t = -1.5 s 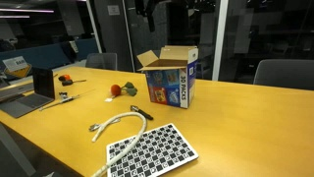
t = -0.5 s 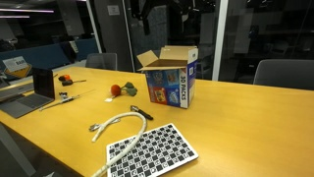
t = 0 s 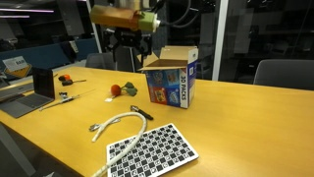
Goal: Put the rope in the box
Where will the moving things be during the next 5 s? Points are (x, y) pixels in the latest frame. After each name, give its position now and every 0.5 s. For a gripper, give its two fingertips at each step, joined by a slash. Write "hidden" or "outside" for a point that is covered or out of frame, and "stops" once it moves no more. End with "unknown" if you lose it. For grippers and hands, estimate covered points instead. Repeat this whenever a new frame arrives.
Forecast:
white rope: (123, 139) (123, 139) (123, 139) (123, 139) (123, 139) (123, 139) (123, 139) (124, 134) (125, 128) (126, 121) (143, 84)
gripper: (141, 66)/(116, 63) (126, 105)/(103, 102) (138, 124)/(117, 123) (148, 127)/(129, 125) (148, 126)/(131, 126) (147, 128)/(130, 130) (146, 130)/(132, 131) (141, 133)/(136, 134) (142, 131)/(138, 131) (146, 102)/(142, 101) (143, 57)/(140, 57)

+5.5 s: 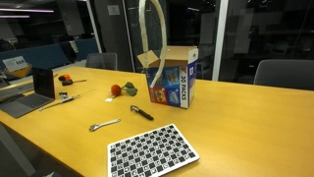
white rope: (154, 35) (163, 25) (167, 22) (169, 33) (170, 53) (171, 69) hidden hidden hidden hidden hidden
gripper: outside outside outside (174, 7)/(171, 8) (178, 41)/(176, 41) (176, 60)/(174, 60) (179, 61)/(167, 60) (179, 35)/(160, 36) outside outside outside

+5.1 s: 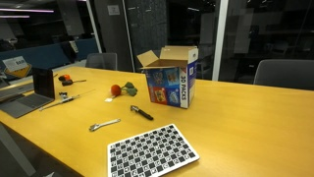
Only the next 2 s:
gripper: outside (170, 21)/(150, 24) (171, 57)/(152, 56) (166, 79)/(147, 75) (162, 88)/(143, 83)

